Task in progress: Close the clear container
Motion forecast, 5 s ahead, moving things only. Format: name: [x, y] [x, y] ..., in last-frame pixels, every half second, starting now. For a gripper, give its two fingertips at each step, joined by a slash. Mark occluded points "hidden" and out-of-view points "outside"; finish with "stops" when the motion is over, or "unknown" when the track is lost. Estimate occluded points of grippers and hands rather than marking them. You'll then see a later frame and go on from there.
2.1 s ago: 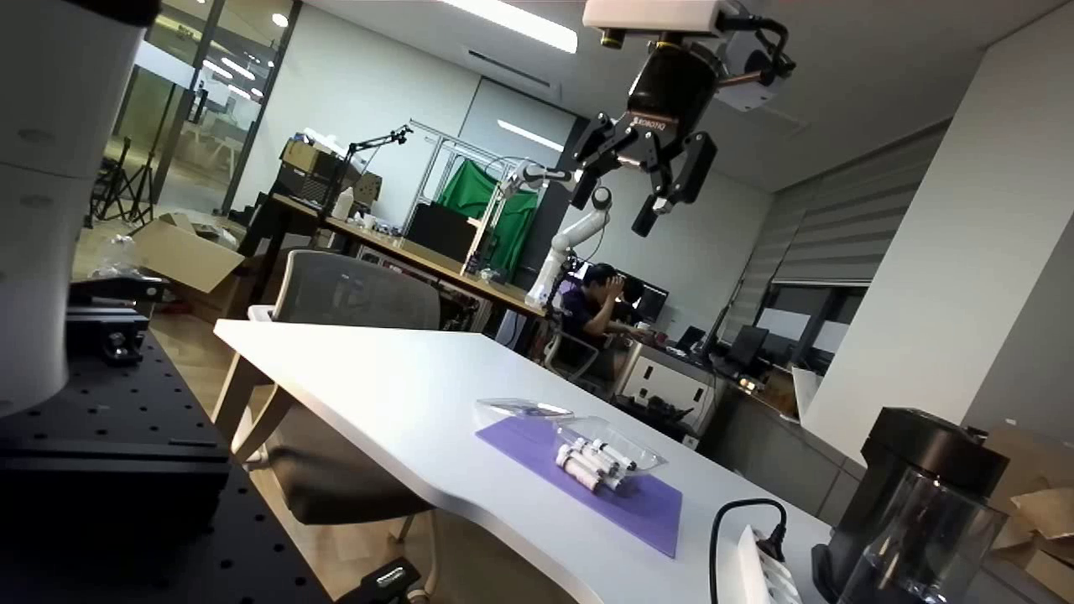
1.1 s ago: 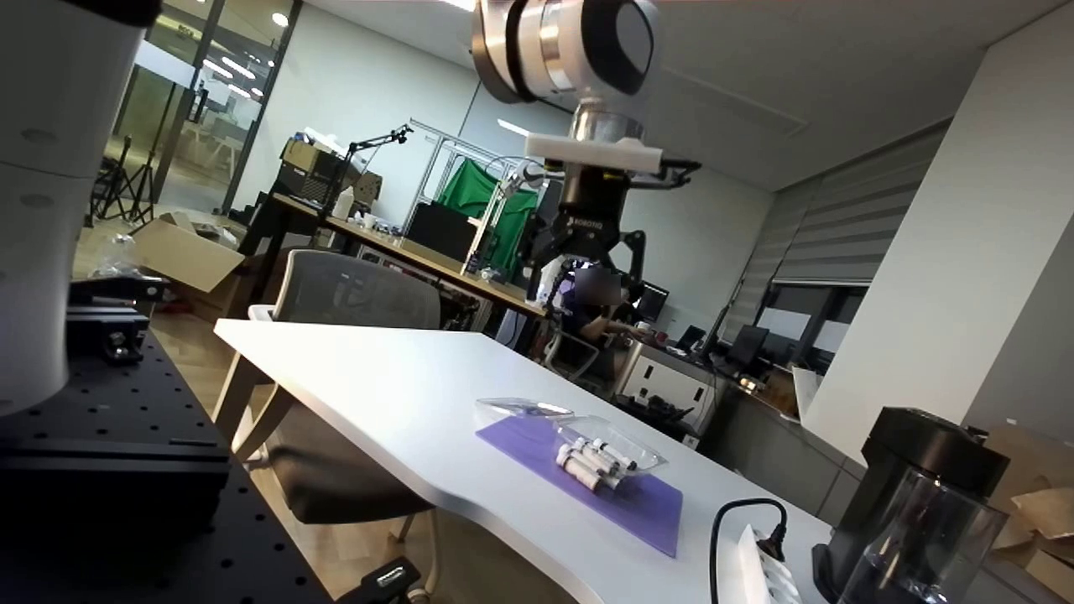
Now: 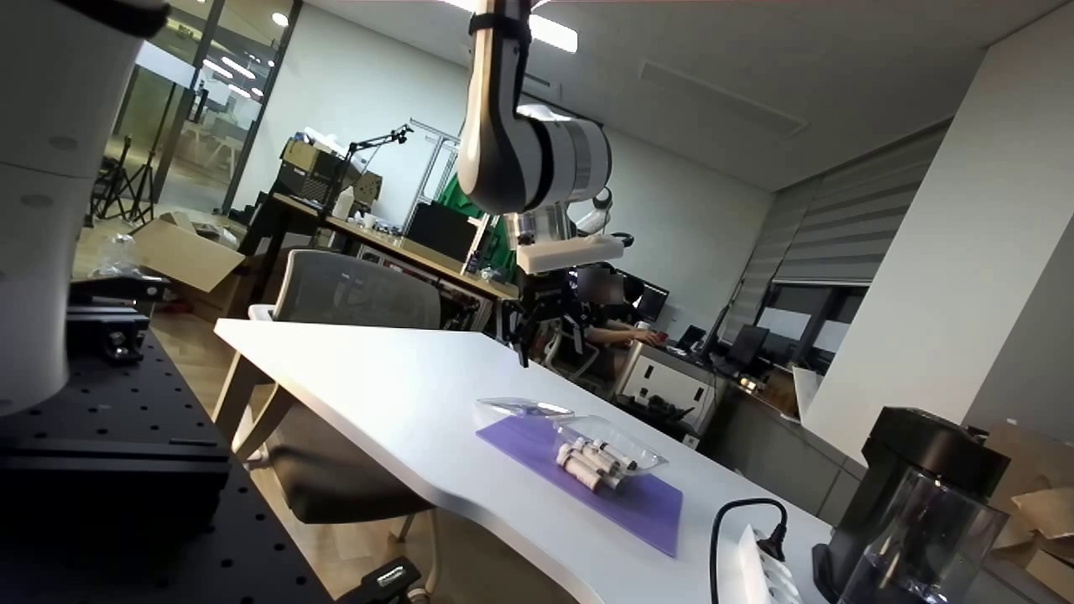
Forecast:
gripper: [579, 351]/[528, 364] [581, 351]/[530, 365] [566, 326]/[527, 351] [533, 341]/[500, 373] [514, 360]/[485, 396] [510, 367]/[482, 404] [508, 369]/[482, 406] [507, 370]/[482, 408] [503, 361]/[479, 398] [506, 359]/[483, 396] [518, 377]/[493, 415]

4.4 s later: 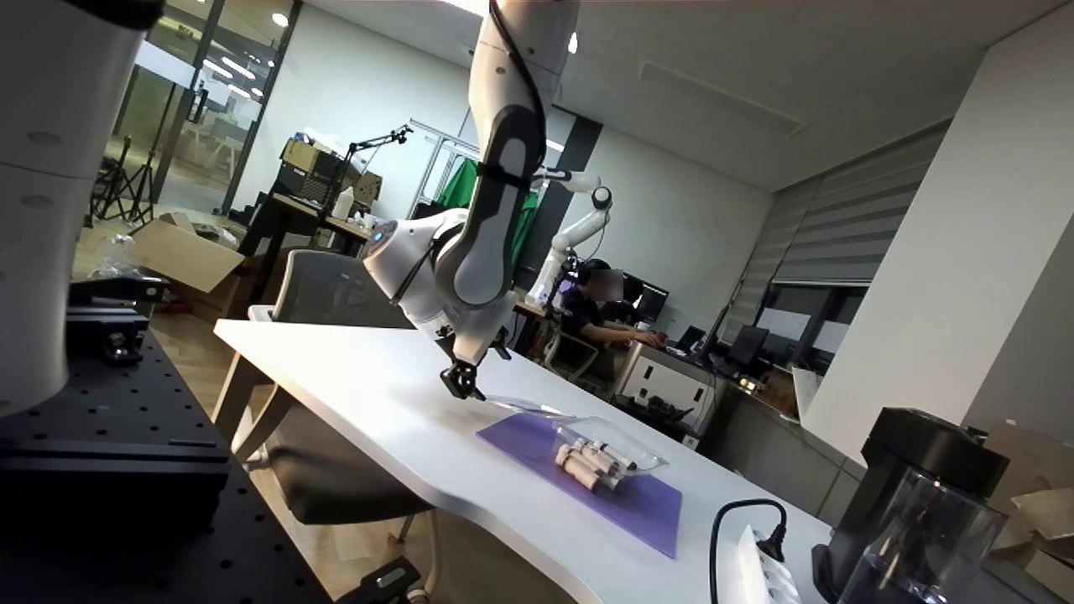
clear plastic hinged container: [577, 438] [579, 438] [579, 438] [579, 438] [581, 435] [584, 431] [592, 424] [598, 419] [606, 430] [611, 451] [611, 453]
gripper: [505, 359]/[482, 396] [516, 374]/[492, 411] [522, 379]/[497, 416] [511, 363]/[488, 400] [503, 343]/[486, 381] [526, 349]/[510, 388] [546, 334]/[533, 373] [572, 314]/[560, 354] [632, 324]/[614, 365] [698, 335]/[670, 377] [716, 365]/[669, 397]

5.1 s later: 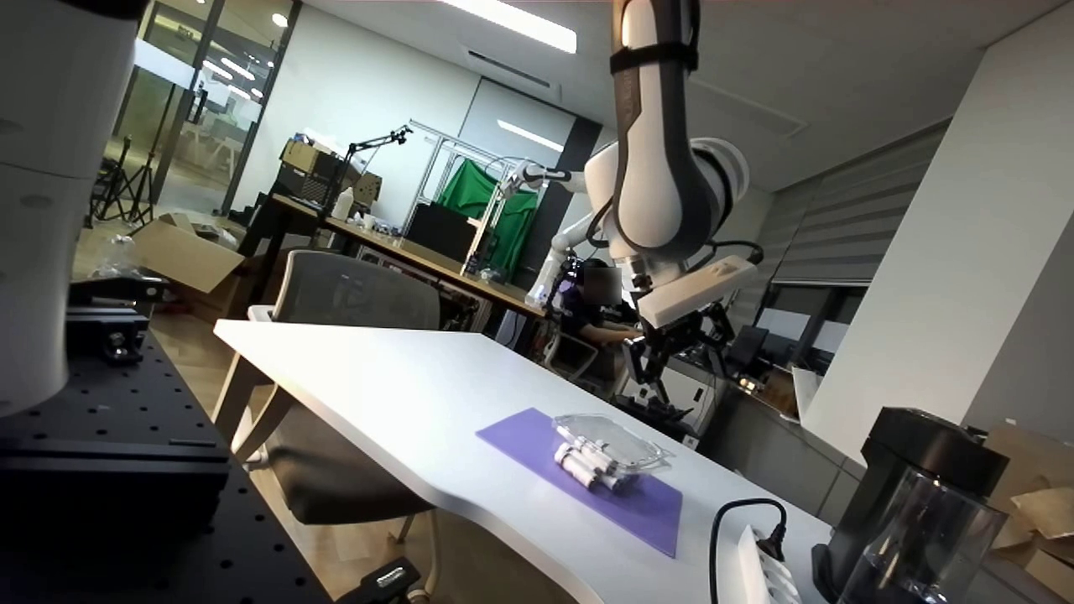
gripper: [717, 371]/[666, 398] [697, 409]/[638, 419] [700, 409]/[643, 411] [716, 428]/[660, 432] [708, 456]/[653, 456] [696, 462]/[640, 458] [688, 470]/[630, 461] [680, 476]/[621, 460] [687, 482]/[627, 466] [688, 487]/[627, 471] [683, 495]/[622, 480]

